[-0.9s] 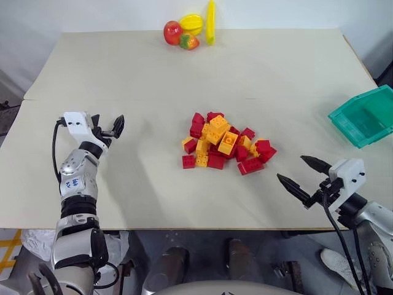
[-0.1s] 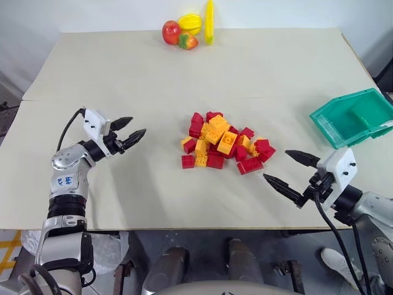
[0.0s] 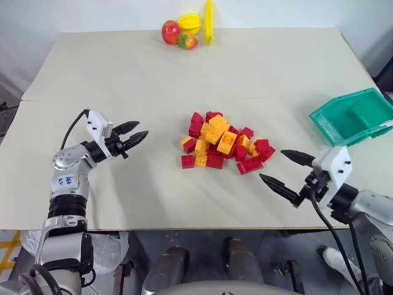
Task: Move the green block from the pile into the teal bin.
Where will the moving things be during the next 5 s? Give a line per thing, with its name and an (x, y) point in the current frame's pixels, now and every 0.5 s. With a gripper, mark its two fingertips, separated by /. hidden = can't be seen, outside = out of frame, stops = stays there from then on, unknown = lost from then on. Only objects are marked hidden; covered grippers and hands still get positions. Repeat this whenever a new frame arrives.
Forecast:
green block: hidden hidden hidden hidden (208, 135) (209, 135) (212, 135) (212, 135) (212, 135) (208, 136) (216, 118)
long yellow block: (217, 129) (216, 128) (216, 128) hidden (199, 113) (236, 104) (243, 100) (242, 98) (243, 98) (238, 97) (238, 100)
long yellow block: (227, 143) (226, 143) (225, 142) hidden hidden (270, 136) stops
small red block: hidden hidden hidden hidden hidden (256, 109) (263, 112) (265, 112) (265, 112) (260, 111) hidden
left gripper: (140, 122)/(149, 131) (154, 124)/(161, 133) (147, 125)/(157, 147) (148, 129)/(153, 158) (149, 128)/(153, 158) (154, 127)/(158, 156) (156, 127)/(160, 156) (158, 127)/(162, 156) (158, 134)/(162, 165) (154, 135)/(159, 165) (161, 133)/(166, 163)
right gripper: (259, 173)/(280, 151) (246, 171)/(268, 147) (231, 160)/(249, 141) (183, 132)/(192, 119) (193, 132)/(195, 115) (249, 126)/(248, 121) (292, 154)/(305, 137) (252, 146)/(267, 122) (204, 140)/(221, 122) (201, 142)/(211, 126) (210, 123)/(217, 108)

